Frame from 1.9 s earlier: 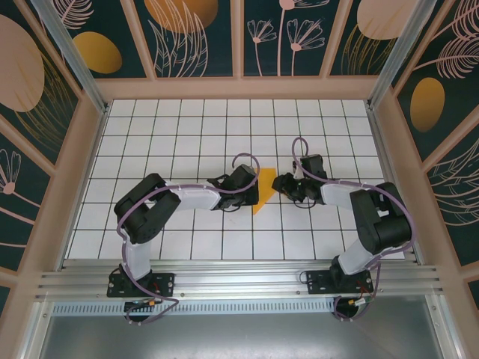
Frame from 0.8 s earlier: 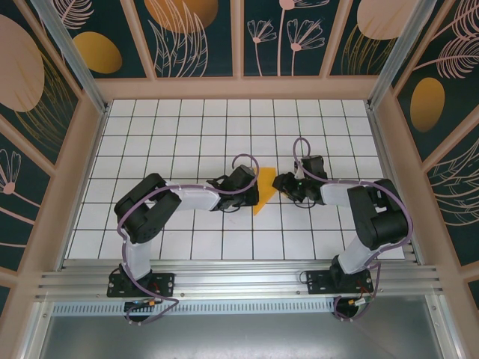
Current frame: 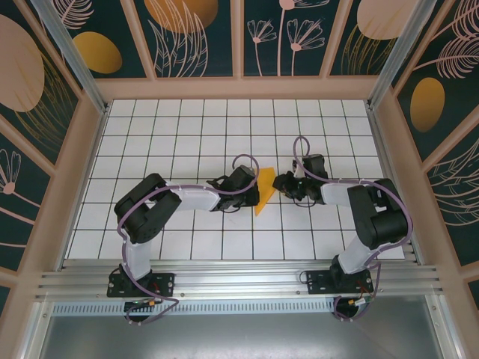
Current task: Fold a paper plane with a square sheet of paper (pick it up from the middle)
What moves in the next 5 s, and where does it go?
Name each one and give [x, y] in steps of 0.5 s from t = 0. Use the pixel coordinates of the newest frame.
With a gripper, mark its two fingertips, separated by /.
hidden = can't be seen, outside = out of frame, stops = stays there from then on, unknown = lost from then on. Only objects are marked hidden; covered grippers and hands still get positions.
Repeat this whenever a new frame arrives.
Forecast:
orange folded paper: [263, 187] [261, 187] [260, 186] [259, 185] [260, 185] [260, 185] [260, 186] [253, 187] [246, 187] stops
robot's left gripper: [255, 197]/[256, 197] [252, 197]/[258, 197] [249, 198]/[260, 199] [248, 201]/[258, 203] [247, 200]/[256, 202] [249, 200]/[254, 202] [250, 200]/[251, 200] [244, 203]/[245, 204] [240, 205]/[240, 205] stops
robot's right gripper: [273, 184]/[276, 187] [268, 187]/[269, 187] [264, 188]/[265, 188] [264, 188]/[264, 188] [263, 187]/[264, 188] [264, 188]/[264, 188] [263, 187]/[264, 188] [262, 183]/[268, 188] [268, 175]/[277, 180] [257, 188]/[258, 188] [254, 189]/[254, 190]

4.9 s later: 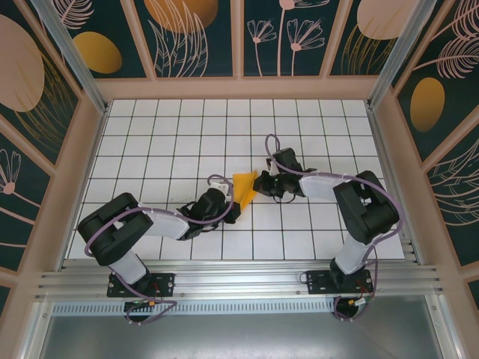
orange folded paper: [244, 188] [243, 191] [242, 193] [241, 194] [238, 194] [236, 193] [235, 193] stops
robot's left gripper: [239, 207]/[240, 207] [234, 206]/[235, 207] [233, 209]/[234, 209] [232, 212]/[232, 212] [231, 211]/[231, 211] [228, 209]/[228, 209] [229, 209]/[229, 208] [228, 209]/[230, 207] [227, 209]/[230, 208] [227, 209]/[228, 209] [225, 209]/[225, 209]
robot's right gripper: [254, 188]/[254, 188] [253, 193]/[254, 194] [257, 198]/[258, 199] [253, 190]/[255, 191] [239, 191]/[241, 192] [233, 193]/[235, 194] [228, 192]/[230, 192] [230, 193]/[232, 194] [230, 193]/[232, 194] [231, 191]/[233, 192] [231, 188]/[234, 188]

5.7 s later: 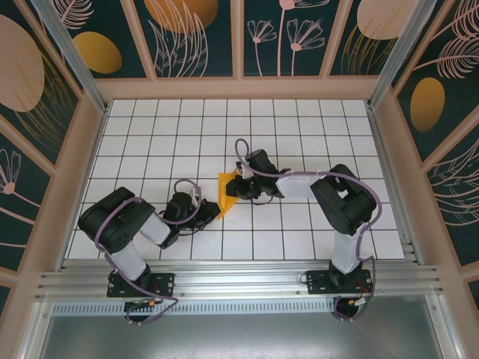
orange folded paper: [228, 191] [227, 191] [227, 191] [227, 191] [226, 190] [225, 190] [227, 189] [230, 187] [242, 190] stops
robot's left gripper: [222, 209]/[222, 209] [221, 210]/[221, 209] [216, 209]/[218, 207] [216, 208]/[220, 206] [218, 208]/[221, 207] [219, 208]/[220, 208] [221, 207]/[221, 207] [224, 206]/[225, 206] [232, 205]/[232, 205] [234, 205]/[235, 205] [237, 206]/[237, 206]
robot's right gripper: [226, 193]/[229, 194] [222, 193]/[225, 194] [222, 193]/[225, 194] [221, 191]/[224, 192] [220, 190]/[223, 191] [220, 190]/[223, 191] [232, 182]/[235, 182] [238, 188]/[239, 188] [250, 197]/[252, 197] [254, 184]/[257, 184] [240, 189]/[242, 190]

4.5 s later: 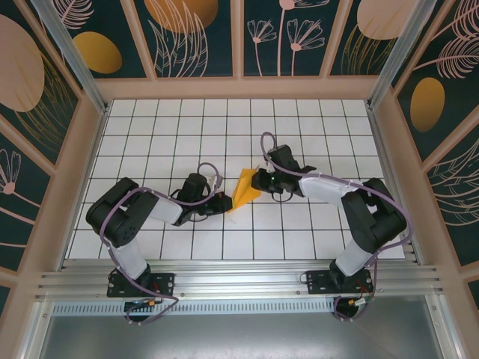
robot's left gripper: [234, 205]/[235, 205] [237, 206]/[237, 206] [239, 208]/[239, 208] [237, 209]/[237, 209] [236, 209]/[237, 208] [235, 209]/[237, 208] [233, 209]/[237, 206] [233, 208]/[233, 208] [231, 206]/[232, 205] [219, 201]/[229, 198] [226, 201]/[234, 200]
robot's right gripper: [253, 184]/[256, 184] [240, 190]/[242, 190] [241, 186]/[243, 187] [248, 187]/[251, 188] [241, 189]/[243, 190] stops

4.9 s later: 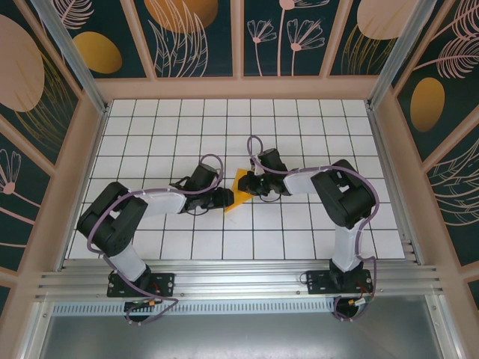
robot's left gripper: [224, 201]/[233, 200] [227, 201]/[233, 201] [227, 201]/[229, 201] [224, 204]/[230, 204] [233, 198]/[236, 197] [233, 203]/[235, 203] [230, 205]/[232, 205] [226, 208]/[228, 207] [225, 205]/[227, 204] [234, 200]/[237, 199] [229, 203]/[230, 203]

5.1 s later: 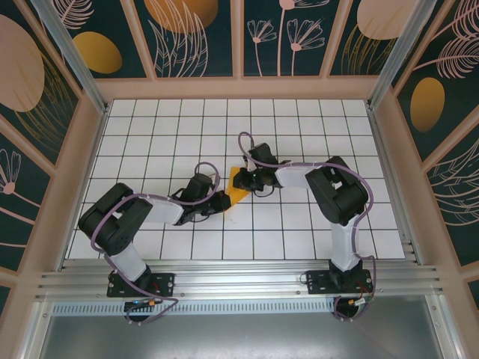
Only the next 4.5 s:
robot's left gripper: [229, 203]/[230, 203] [229, 203]/[229, 203] [229, 203]/[230, 202] [227, 203]/[229, 203] [231, 194]/[232, 193] [232, 200]/[233, 200] stops
robot's right gripper: [234, 185]/[236, 185] [238, 170]/[240, 171] [231, 188]/[232, 189] [229, 189]/[230, 189] [230, 189]/[230, 189] [230, 188]/[231, 189] [236, 174]/[238, 175] [230, 187]/[231, 188] [229, 179]/[231, 180] [233, 169]/[234, 170]

